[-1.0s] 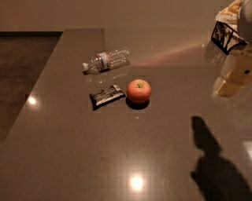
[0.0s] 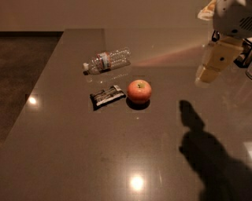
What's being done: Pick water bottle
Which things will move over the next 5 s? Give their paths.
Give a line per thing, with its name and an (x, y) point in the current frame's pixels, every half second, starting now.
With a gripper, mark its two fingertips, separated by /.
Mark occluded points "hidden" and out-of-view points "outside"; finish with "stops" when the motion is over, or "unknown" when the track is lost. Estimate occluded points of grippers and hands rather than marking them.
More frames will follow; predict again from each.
robot gripper: (201, 84)/(200, 17) (188, 76)/(185, 19) (175, 67)/(171, 21) (160, 61)/(155, 24) (145, 64)/(141, 28) (134, 66)/(131, 32) (129, 69)/(127, 35) (125, 72)/(123, 39) (122, 73)/(120, 42) (120, 74)/(118, 43) (117, 74)/(116, 45)

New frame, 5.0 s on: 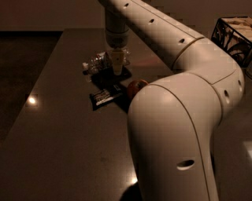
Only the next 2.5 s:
clear plastic water bottle: (108, 61) (104, 60) (101, 60) (102, 51) (105, 42) (107, 36)
robot gripper: (117, 74)/(116, 45) (115, 71)/(114, 48) (113, 68)/(113, 52) (114, 60)/(115, 44) (118, 53)/(119, 36) (119, 48)/(121, 31)

